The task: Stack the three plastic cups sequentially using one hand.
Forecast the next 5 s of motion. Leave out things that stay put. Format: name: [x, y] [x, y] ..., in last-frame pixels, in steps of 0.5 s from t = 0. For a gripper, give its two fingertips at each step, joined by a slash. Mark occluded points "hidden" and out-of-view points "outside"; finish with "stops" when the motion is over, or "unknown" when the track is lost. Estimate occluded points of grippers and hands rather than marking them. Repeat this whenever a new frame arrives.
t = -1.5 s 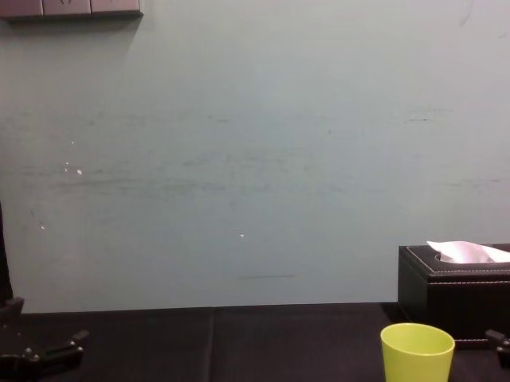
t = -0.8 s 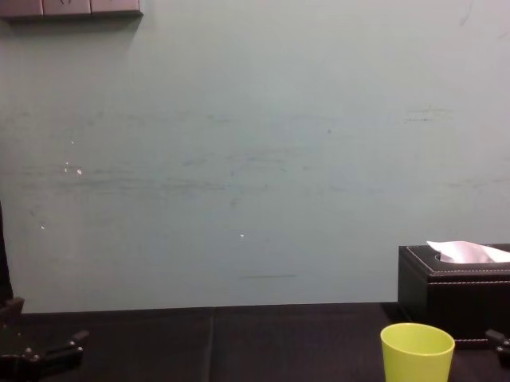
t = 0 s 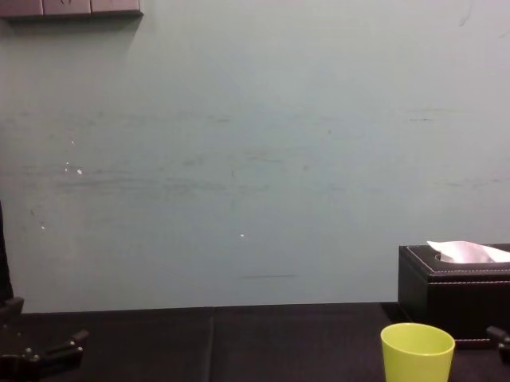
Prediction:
blue plastic cup: hidden hidden hidden hidden hidden hidden hidden hidden hidden [506, 380] [484, 348]

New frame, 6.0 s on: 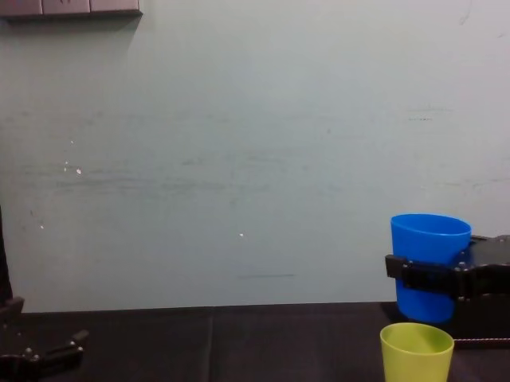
blue plastic cup: [429, 267] [424, 282] [420, 298] [418, 309] [418, 357] stops
right gripper: [389, 266]/[435, 247] [385, 283]/[431, 262] [382, 299]/[426, 277] [380, 311]/[426, 287] [377, 314]/[426, 286] [382, 298]/[432, 271] [456, 353]/[501, 318] outside outside outside outside

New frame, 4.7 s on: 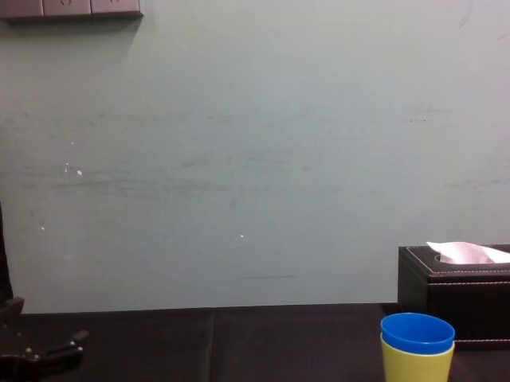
purple plastic cup: hidden hidden hidden hidden [400, 378] [413, 347] [415, 318] [414, 291] [414, 265] [415, 274] [416, 287]
right gripper: outside outside outside outside outside [375, 360]/[426, 327] [375, 333]/[425, 303] [377, 300]/[423, 273] [378, 267]/[421, 244] [380, 275]/[422, 252] [381, 288]/[424, 265]

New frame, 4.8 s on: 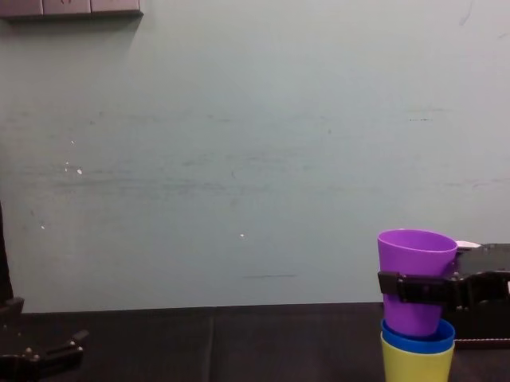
purple plastic cup: [416, 282] [417, 295] [417, 317] [417, 338] [418, 347] stops
right gripper: [381, 283]/[423, 259] [382, 297]/[425, 273] [381, 299]/[425, 274] [380, 302]/[425, 275] [409, 293]/[457, 268] [457, 276]/[508, 255] [492, 334]/[508, 305] [493, 339]/[508, 309] stops

